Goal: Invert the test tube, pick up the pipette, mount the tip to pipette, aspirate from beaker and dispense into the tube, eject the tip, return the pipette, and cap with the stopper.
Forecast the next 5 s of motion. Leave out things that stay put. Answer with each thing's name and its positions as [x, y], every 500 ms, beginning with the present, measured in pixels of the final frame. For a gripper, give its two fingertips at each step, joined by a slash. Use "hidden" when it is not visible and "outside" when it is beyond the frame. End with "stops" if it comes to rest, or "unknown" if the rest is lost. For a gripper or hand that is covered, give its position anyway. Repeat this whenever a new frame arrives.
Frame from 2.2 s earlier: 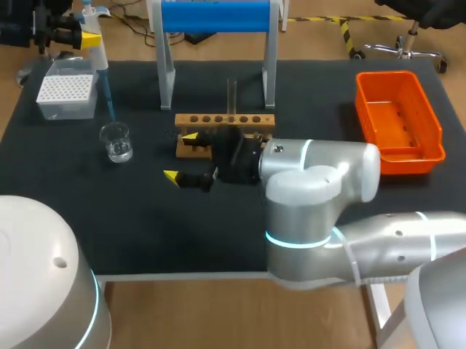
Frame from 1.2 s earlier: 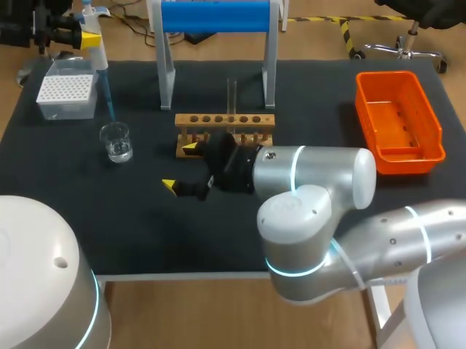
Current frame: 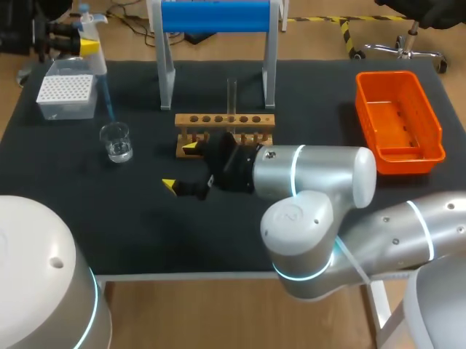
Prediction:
white pipette with blue tip: [95, 55] [97, 64] [97, 74] [98, 80] [99, 83] [99, 87] stops
robot's left gripper: [98, 37]/[99, 44] [98, 44]/[99, 51] [99, 56]/[100, 63] [100, 63]/[101, 70] [100, 65]/[102, 72] [101, 70]/[102, 77] stops
robot's right gripper: [163, 181]/[180, 152] [163, 181]/[180, 152] [162, 181]/[180, 152] [163, 181]/[180, 152] [163, 181]/[180, 152] [163, 181]/[180, 152] [163, 181]/[180, 152] [163, 181]/[180, 152] [163, 181]/[180, 152] [162, 180]/[179, 151] [164, 172]/[181, 142]

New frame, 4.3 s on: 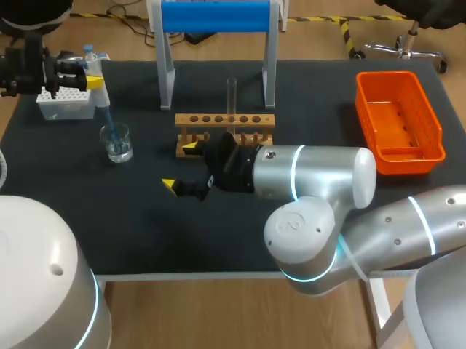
robot's right gripper: [162, 181]/[180, 152] [162, 177]/[180, 146] [168, 165]/[185, 133] [173, 136]/[191, 101] [180, 108]/[197, 72] [179, 77]/[193, 40] [170, 49]/[176, 15] [158, 43]/[157, 12] [161, 44]/[160, 13] [157, 45]/[157, 14] [141, 32]/[141, 24]

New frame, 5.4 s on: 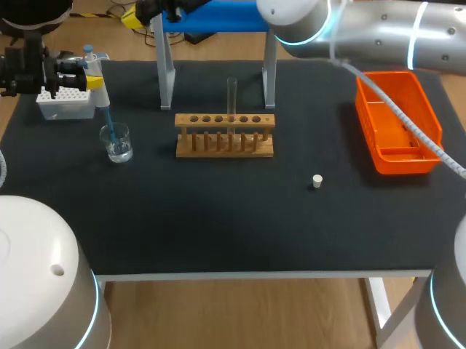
robot's right gripper: [123, 25]/[123, 25] [106, 34]/[106, 34] [89, 37]/[89, 37] [80, 41]/[80, 41] [81, 45]/[81, 45] [81, 47]/[81, 47] [85, 52]/[85, 52] [88, 59]/[88, 59] [88, 60]/[88, 60] [86, 51]/[86, 51] [83, 45]/[83, 45]

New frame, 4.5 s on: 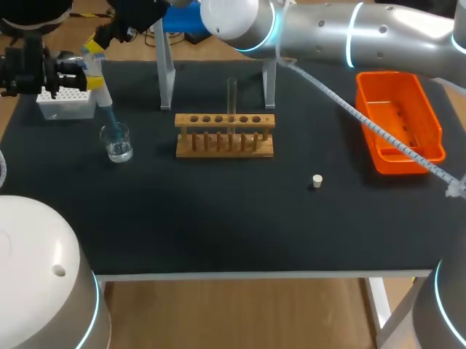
robot's right gripper: [86, 51]/[86, 51] [83, 45]/[83, 45] [80, 46]/[80, 46] [81, 48]/[81, 48] [82, 52]/[82, 52] [84, 57]/[84, 57] [85, 60]/[85, 60] [82, 53]/[82, 53] [77, 38]/[77, 38] [80, 29]/[84, 15] [126, 17]/outside

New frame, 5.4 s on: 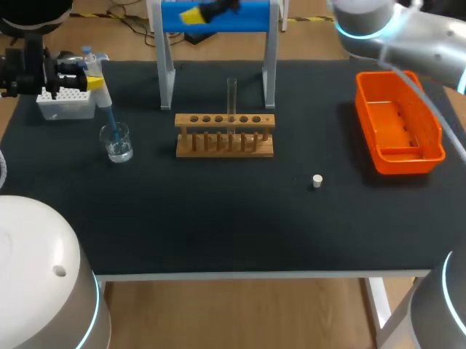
robot's right gripper: [182, 20]/outside [246, 42]/[242, 14] [255, 80]/[250, 52] [252, 100]/[246, 73] [245, 101]/[242, 75] [245, 102]/[242, 76] [245, 102]/[243, 76] [241, 105]/[237, 78] [236, 103]/[230, 78] [227, 106]/[222, 82] [223, 110]/[219, 86]

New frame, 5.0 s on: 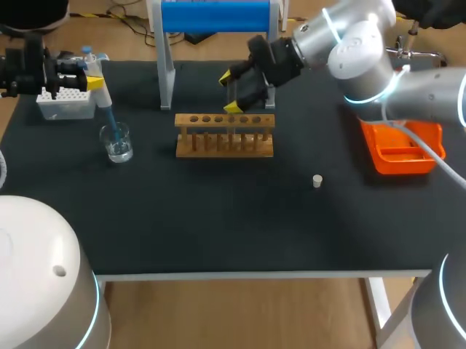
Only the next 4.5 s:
white pipette with blue tip: [100, 91] [100, 91] [100, 91] [100, 91] [100, 91] [100, 90] [101, 85] [103, 75] [116, 53] [135, 25]
robot's left gripper: [101, 73]/[103, 80] [101, 73]/[103, 80] [101, 73]/[103, 80] [101, 73]/[103, 80] [101, 73]/[103, 80] [101, 73]/[103, 80] [102, 69]/[104, 76] [104, 59]/[106, 65] [114, 39]/[116, 47] outside/[142, 6]

